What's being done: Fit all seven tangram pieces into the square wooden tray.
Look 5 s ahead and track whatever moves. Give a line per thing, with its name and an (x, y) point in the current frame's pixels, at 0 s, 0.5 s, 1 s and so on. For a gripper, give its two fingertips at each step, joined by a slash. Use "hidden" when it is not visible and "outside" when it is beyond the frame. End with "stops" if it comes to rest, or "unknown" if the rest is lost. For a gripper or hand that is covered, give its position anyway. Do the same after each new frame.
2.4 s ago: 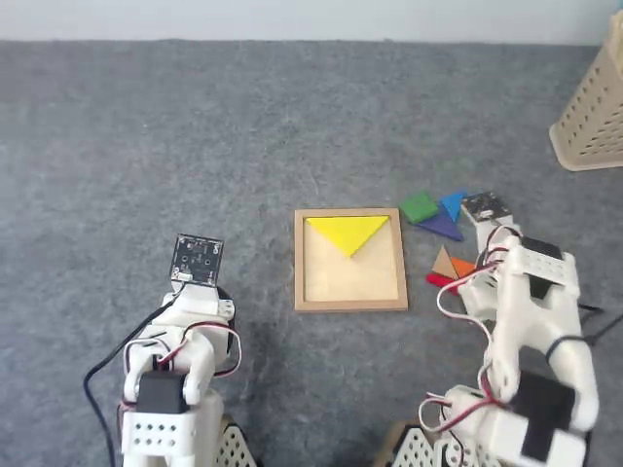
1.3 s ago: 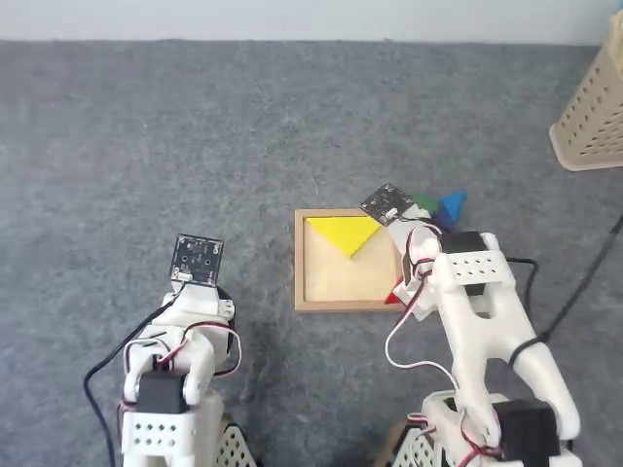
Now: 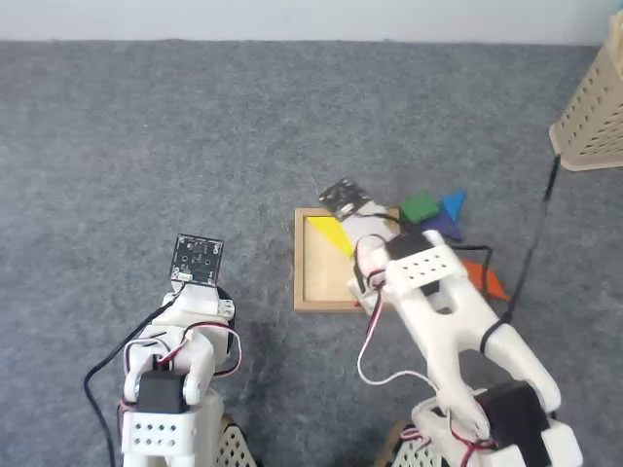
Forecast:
red large triangle: (391, 289) (379, 291) (367, 294) (347, 296) (328, 302) (317, 292) (309, 270) (312, 252) (320, 252) (326, 255) (326, 255)
right gripper: (377, 290)/(401, 272) (367, 289)/(391, 272) (356, 288)/(381, 271) (337, 291)/(360, 272) (318, 298)/(340, 278) (309, 292)/(331, 272) (304, 276)/(327, 256) (307, 261)/(330, 242) (316, 261)/(340, 242) (321, 264)/(345, 245) (321, 264)/(345, 245)

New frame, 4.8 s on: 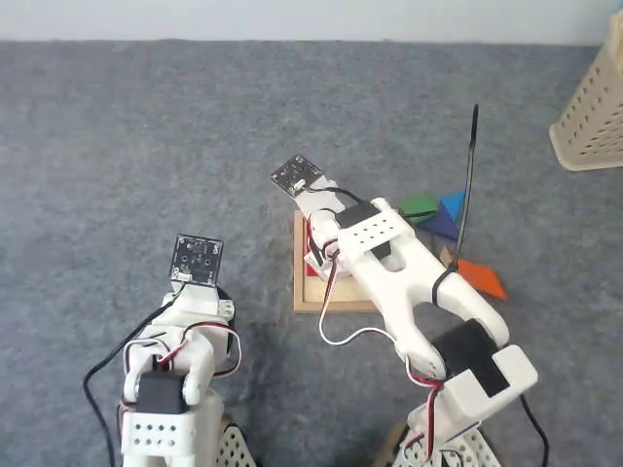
red large triangle: (326, 255) (326, 255) (330, 256) (334, 258) (337, 261) (341, 266) (345, 271) (354, 278) (375, 270) (386, 265) (386, 264)
right gripper: (321, 264)/(345, 245) (321, 264)/(345, 245) (322, 266)/(341, 250) (322, 268)/(337, 256) (322, 269)/(334, 259) (320, 268)/(331, 258) (319, 266)/(329, 257) (336, 249)/(346, 242) (380, 238)/(390, 233) (405, 234)/(415, 230) (407, 234)/(418, 230)

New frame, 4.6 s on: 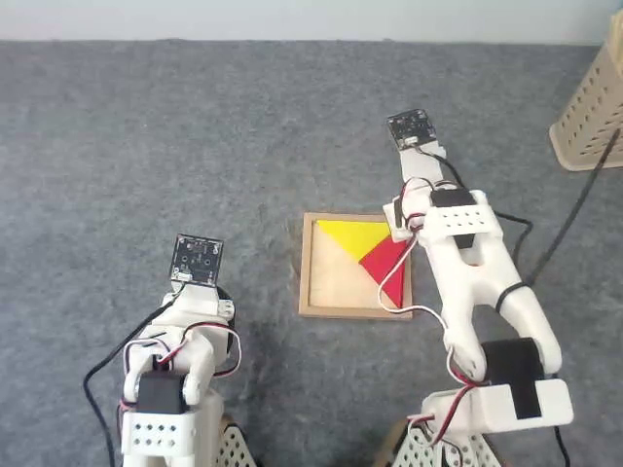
right gripper: (409, 233)/(420, 230) (407, 234)/(418, 231) (409, 243)/(420, 239) (387, 273)/(398, 269) (391, 275)/(402, 270) (402, 273)/(413, 269) (399, 274)/(410, 269) (393, 275)/(403, 270) (389, 274)/(399, 269) (395, 265)/(406, 260) (415, 262)/(425, 258)

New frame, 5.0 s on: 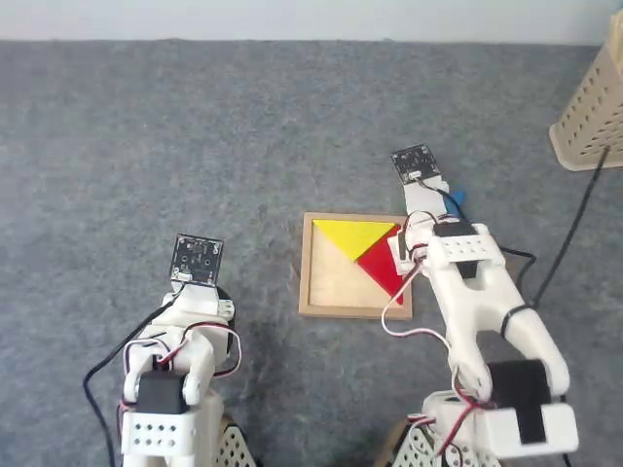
orange parallelogram: hidden (478, 277) (478, 277) (478, 277) (478, 277) hidden (479, 298) stops
green square: hidden (420, 207) (420, 207) (420, 207) (422, 210) (452, 236) (464, 257) (469, 264) stops
purple medium triangle: hidden (441, 225) (441, 225) (441, 225) (434, 233) (450, 253) (454, 263) stops
tan small triangle: hidden (449, 265) (449, 265) (449, 265) hidden (443, 277) stops
right gripper: (415, 262)/(425, 258) (460, 253)/(472, 251) (463, 236)/(477, 234) (437, 192)/(452, 188) (411, 204)/(425, 198) (448, 227)/(462, 223) (453, 244)/(468, 240) (461, 250)/(475, 246) (464, 256)/(480, 251) (464, 265)/(484, 257) (471, 288)/(492, 268)

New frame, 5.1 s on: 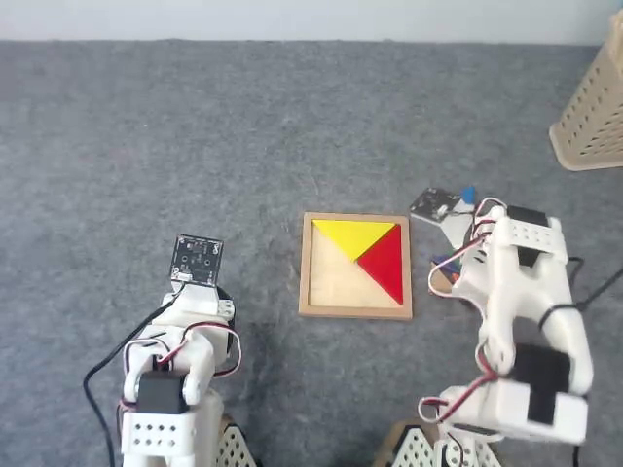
orange parallelogram: (479, 298) (478, 297) (466, 296) (423, 285) (362, 270) (329, 270) (329, 269) (334, 275) (346, 286) (364, 292) (368, 294)
green square: (469, 265) (463, 253) (458, 243) hidden (462, 233) (462, 233) (462, 233) (462, 233) (462, 233) (462, 233) hidden
tan small triangle: (442, 281) (440, 281) (436, 278) (433, 274) (432, 272) hidden hidden hidden hidden hidden hidden
right gripper: (472, 294)/(494, 270) (466, 303)/(487, 281) (455, 295)/(472, 280) (411, 277)/(429, 263) (348, 265)/(366, 250) (317, 269)/(334, 256) (316, 269)/(334, 255) (321, 277)/(339, 262) (341, 292)/(359, 277) (378, 301)/(397, 287) (400, 289)/(420, 279)

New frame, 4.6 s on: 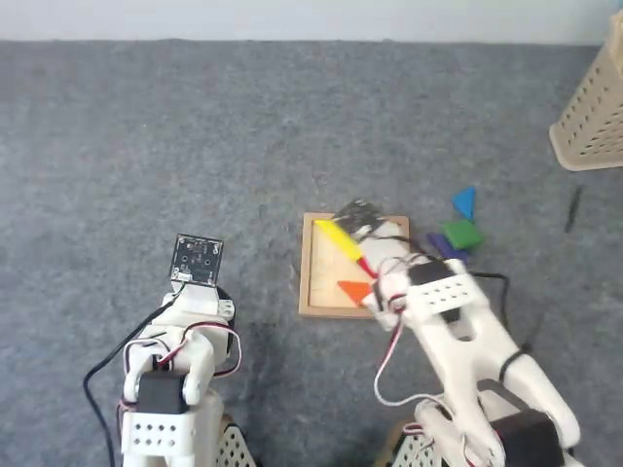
right gripper: (386, 303)/(404, 289) (403, 285)/(424, 276) (421, 268)/(444, 263) (428, 263)/(454, 261) (427, 268)/(458, 266) (434, 268)/(461, 266) (436, 269)/(459, 265) (424, 272)/(446, 265) (421, 268)/(446, 261) (427, 269)/(452, 261) (429, 272)/(451, 265)

